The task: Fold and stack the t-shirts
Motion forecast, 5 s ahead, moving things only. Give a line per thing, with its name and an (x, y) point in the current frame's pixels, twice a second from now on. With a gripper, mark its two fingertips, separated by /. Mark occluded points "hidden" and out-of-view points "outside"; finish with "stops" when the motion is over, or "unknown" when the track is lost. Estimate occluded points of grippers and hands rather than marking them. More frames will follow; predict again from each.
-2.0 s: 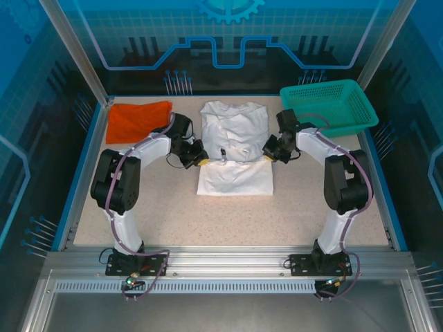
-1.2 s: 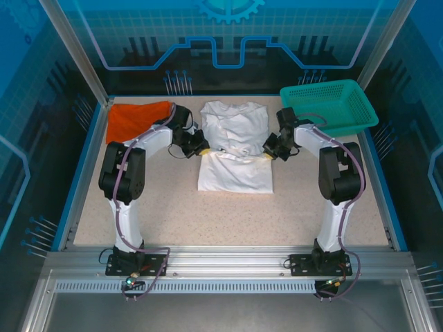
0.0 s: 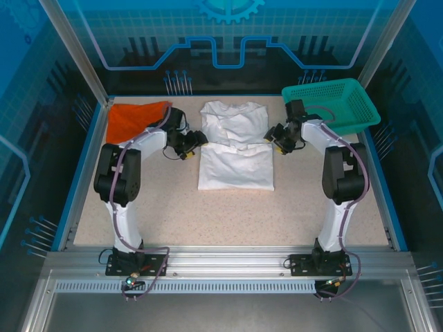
white t-shirt: (236, 147) (236, 149) (236, 154) (235, 166) (234, 175) (234, 175) (234, 174) (234, 174) (234, 174) (234, 174) (235, 179)
robot's left gripper: (194, 153)/(206, 145) (226, 164)/(233, 162) (215, 189)/(222, 187) (209, 215)/(216, 213) (178, 226)/(189, 222) (206, 178)/(211, 177) (199, 179)/(204, 178) (187, 174)/(200, 169) (187, 223)/(197, 219) (193, 223)/(197, 221) (196, 228)/(196, 228)
robot's right gripper: (267, 141)/(276, 149) (251, 166)/(255, 168) (253, 188)/(257, 190) (254, 214)/(259, 216) (270, 219)/(282, 223) (271, 180)/(271, 181) (266, 177)/(267, 177) (266, 172)/(277, 179) (268, 212)/(279, 216) (271, 218)/(273, 219) (272, 228)/(272, 228)

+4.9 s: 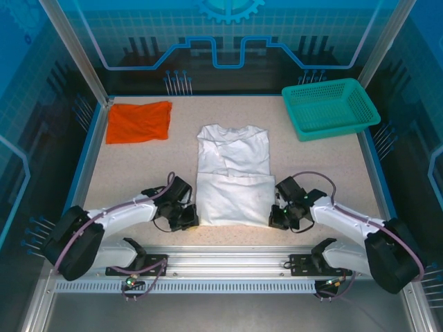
white t-shirt: (235, 177) (234, 190) (233, 178) (233, 167) (233, 155) (233, 155) (231, 162) (227, 185) (222, 190) stops
robot's left gripper: (196, 226)/(197, 226) (188, 236)/(188, 236) (196, 201)/(196, 201) (203, 143)/(203, 142) (192, 123)/(200, 114) (225, 141)/(234, 137) (212, 174)/(220, 171) (207, 205)/(215, 200) (187, 184)/(195, 179) (188, 173)/(192, 171) (177, 175)/(188, 169)
robot's right gripper: (271, 225)/(272, 225) (275, 240)/(275, 240) (276, 203)/(276, 203) (273, 150)/(273, 150) (265, 120)/(275, 127) (247, 155)/(254, 159) (248, 179)/(253, 182) (253, 208)/(259, 210) (258, 189)/(264, 190) (246, 167)/(247, 168) (246, 165)/(252, 167)

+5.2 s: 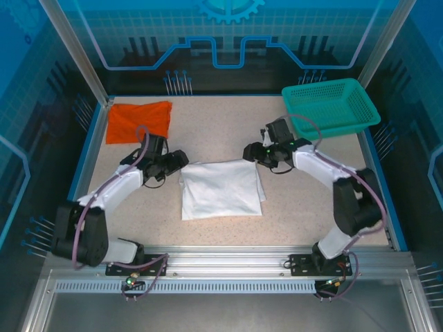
white t-shirt: (221, 190) (221, 190) (220, 190) (220, 188) (222, 186) (223, 180) (215, 142) (194, 122) (176, 118) (161, 113) (152, 116)
robot's left gripper: (169, 171)/(184, 162) (173, 198)/(188, 190) (174, 197)/(185, 193) (184, 189)/(196, 184) (186, 187)/(198, 183) (196, 170)/(197, 170) (195, 127)/(197, 127) (176, 104)/(178, 104) (159, 97)/(160, 97) (144, 87)/(146, 88) (131, 93)/(132, 93)
robot's right gripper: (245, 157)/(256, 161) (251, 179)/(265, 182) (250, 185)/(263, 186) (251, 188)/(265, 188) (251, 188)/(264, 189) (252, 187)/(265, 188) (257, 187)/(271, 189) (263, 189)/(277, 192) (262, 191)/(277, 195) (259, 190)/(274, 194) (255, 189)/(270, 193)

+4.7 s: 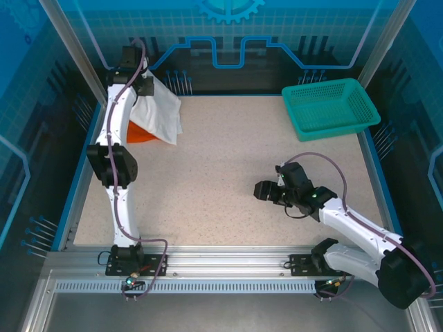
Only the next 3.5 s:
white t-shirt: (156, 111) (149, 120) (146, 121) stops
robot's left gripper: (141, 89)/(142, 89) (110, 98)/(127, 99) (76, 92)/(103, 84) (110, 143)/(134, 130) (121, 164)/(141, 153) (128, 161)/(150, 154) (143, 159)/(165, 157) (143, 155)/(165, 154)
robot's right gripper: (257, 190)/(271, 194) (255, 189)/(270, 192) (259, 181)/(276, 184) (293, 145)/(317, 155) (293, 156)/(318, 157) (293, 160)/(317, 160) (287, 161)/(311, 159) (288, 154)/(311, 151)

